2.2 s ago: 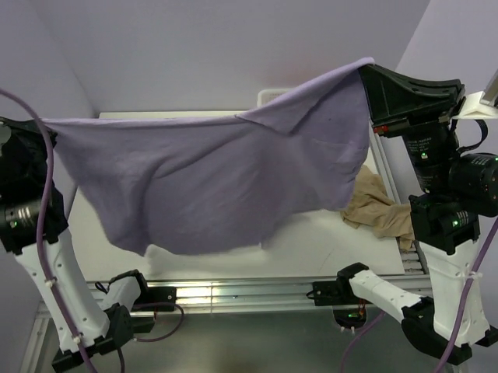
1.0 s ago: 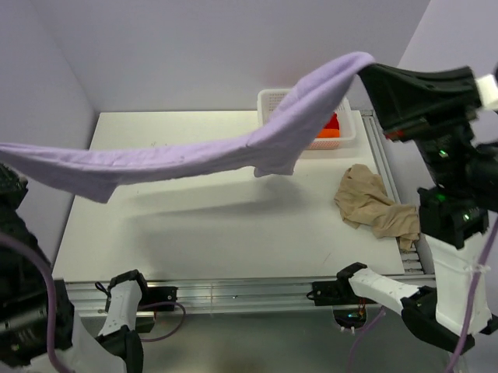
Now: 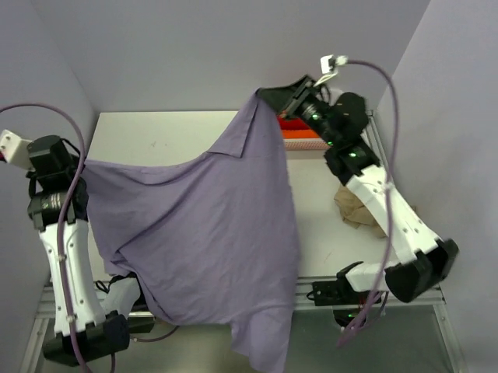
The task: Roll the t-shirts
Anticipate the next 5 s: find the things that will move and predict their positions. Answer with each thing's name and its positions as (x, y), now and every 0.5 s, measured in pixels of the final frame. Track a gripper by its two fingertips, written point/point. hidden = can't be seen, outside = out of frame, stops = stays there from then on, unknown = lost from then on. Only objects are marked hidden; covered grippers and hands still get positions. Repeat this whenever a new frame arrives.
purple t-shirt: (205, 232) (198, 215) (181, 188) stops
white plastic basket: (306, 119) (306, 119) (306, 119) (306, 119) (311, 119) (325, 118) (337, 118) (348, 119) stops
rolled red t-shirt: (306, 121) (306, 121) (306, 121) (306, 121) (310, 121) (323, 121) (334, 121) (345, 121) stops
rolled orange t-shirt: (310, 134) (310, 134) (310, 134) (310, 134) (314, 134) (327, 134) (339, 134) (350, 134) stops
robot's left gripper: (67, 158)/(67, 158) (90, 166)/(90, 166) (75, 144)/(75, 144) (63, 144)/(63, 144) (64, 165)/(74, 141) (87, 149)/(101, 125) (110, 154)/(127, 133) (123, 175)/(138, 155) (137, 179)/(153, 161) (144, 181)/(161, 164) (143, 181)/(160, 165)
robot's right gripper: (258, 90)/(258, 90) (226, 100)/(226, 100) (218, 81)/(218, 81) (217, 92)/(226, 97) (240, 92)/(249, 94) (247, 124)/(255, 126) (281, 122)/(290, 126) (253, 138)/(264, 140) (237, 134)/(249, 138) (234, 131)/(243, 137) (236, 135)/(238, 137)

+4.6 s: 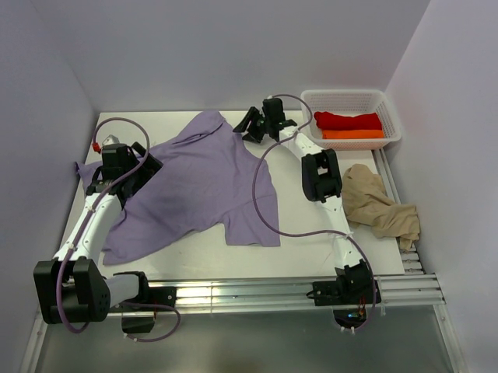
purple t-shirt: (180, 188) (180, 188) (184, 187) (192, 186) (196, 186) (197, 186) (198, 185) (198, 184) (198, 183) (201, 182) (207, 180)
robot's left gripper: (144, 181)/(160, 164) (142, 182)/(159, 165) (141, 186)/(158, 169) (139, 189)/(156, 172) (120, 172)/(135, 154) (102, 166)/(116, 148) (100, 168)/(114, 151) (100, 168)/(114, 151) (100, 168)/(113, 151) (101, 171)/(112, 158) (106, 162)/(114, 152)
robot's right gripper: (234, 132)/(242, 138) (237, 136)/(237, 137) (251, 136)/(251, 136) (267, 138)/(267, 138) (270, 140)/(270, 140) (272, 137)/(272, 137) (266, 131)/(266, 131) (258, 134)/(258, 134) (258, 132)/(258, 132) (274, 133)/(274, 133) (280, 129)/(280, 129)

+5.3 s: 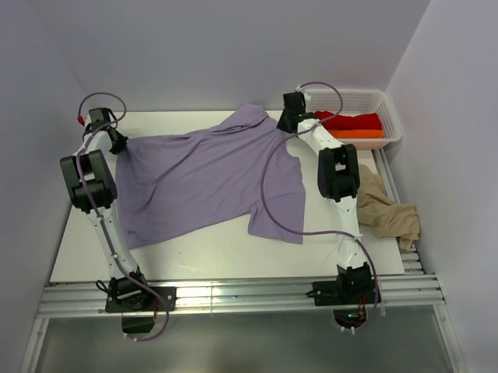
robot's left gripper: (123, 148)/(123, 148) (118, 143)/(124, 135) (105, 147)/(117, 132) (119, 183)/(128, 170) (124, 189)/(130, 181) (128, 191)/(129, 190) (123, 191)/(127, 185) (125, 191)/(127, 190) (126, 190)/(126, 190) (123, 187)/(123, 187) (115, 181)/(115, 181)
robot's right gripper: (283, 128)/(283, 128) (286, 127)/(289, 129) (289, 115)/(301, 120) (291, 179)/(298, 181) (290, 190)/(293, 191) stops

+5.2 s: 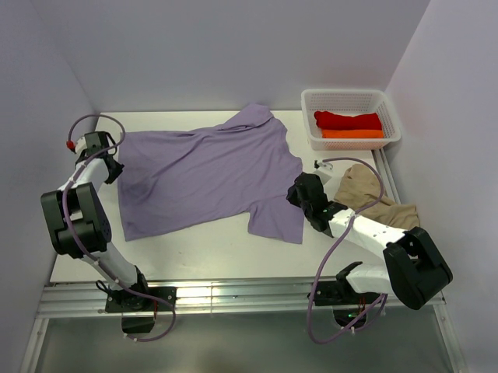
robot's left gripper: (114, 178)/(115, 176) (121, 198)/(127, 191) (123, 192)/(125, 189) (125, 190)/(125, 190) (118, 181)/(118, 181) (112, 188)/(121, 179) (110, 199)/(125, 177) (112, 207)/(120, 186) (114, 214)/(124, 191) (115, 221)/(124, 198) (117, 223)/(126, 200)
robot's right gripper: (290, 189)/(293, 191) (289, 189)/(293, 191) (289, 190)/(293, 191) (289, 190)/(293, 191) (289, 190)/(293, 191) (289, 190)/(295, 193) (288, 203)/(305, 210) (297, 225)/(307, 231) (295, 235)/(305, 241) (294, 237)/(299, 240) (299, 236)/(299, 236)

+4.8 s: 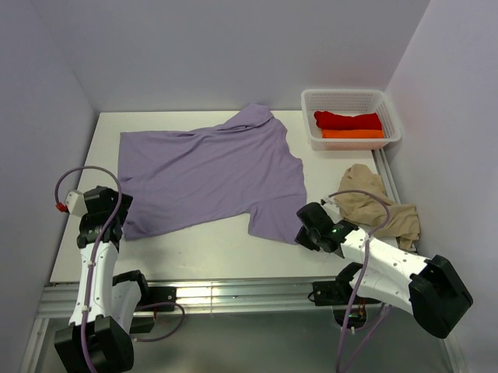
purple t-shirt: (212, 176) (212, 176) (212, 176) (212, 175) (212, 175) (212, 174) (211, 171) (209, 167) (208, 163) stops
robot's left gripper: (115, 222)/(124, 198) (119, 227)/(128, 204) (122, 235)/(131, 212) (128, 245)/(133, 226) (130, 237)/(131, 234) (130, 235)/(130, 235) (126, 227)/(126, 227) (125, 225)/(125, 225) (121, 217)/(121, 217) (122, 213)/(122, 213) (121, 208)/(121, 208)
robot's right gripper: (298, 240)/(298, 240) (298, 225)/(298, 225) (296, 226)/(296, 226) (297, 224)/(297, 224) (298, 226)/(298, 226) (300, 210)/(300, 210) (307, 187)/(307, 187) (298, 160)/(298, 160) (292, 147)/(292, 147) (286, 139)/(286, 139) (286, 134)/(286, 134)

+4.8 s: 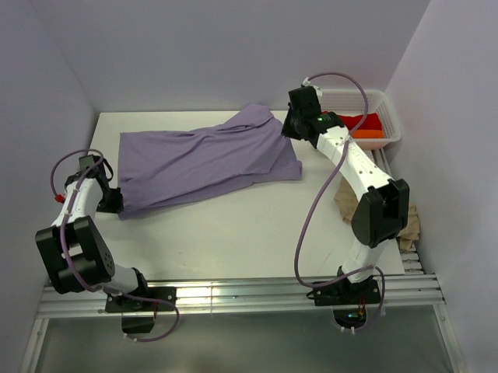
robot's left gripper: (121, 210)/(121, 210) (119, 205)/(119, 205) (118, 199)/(118, 199) (119, 197)/(119, 197) (118, 195)/(119, 191) (111, 193)/(117, 176) (126, 213)/(136, 190) (126, 211)/(136, 188) (123, 211)/(134, 188) (132, 219)/(140, 200) (137, 218)/(141, 208)
robot's right gripper: (287, 132)/(287, 132) (287, 130)/(287, 130) (286, 127)/(286, 127) (285, 125)/(285, 125) (282, 123)/(282, 123) (278, 122)/(292, 128) (294, 165)/(305, 173) (292, 170)/(300, 178) (293, 165)/(298, 171) (302, 169)/(302, 169) (305, 176)/(305, 176)

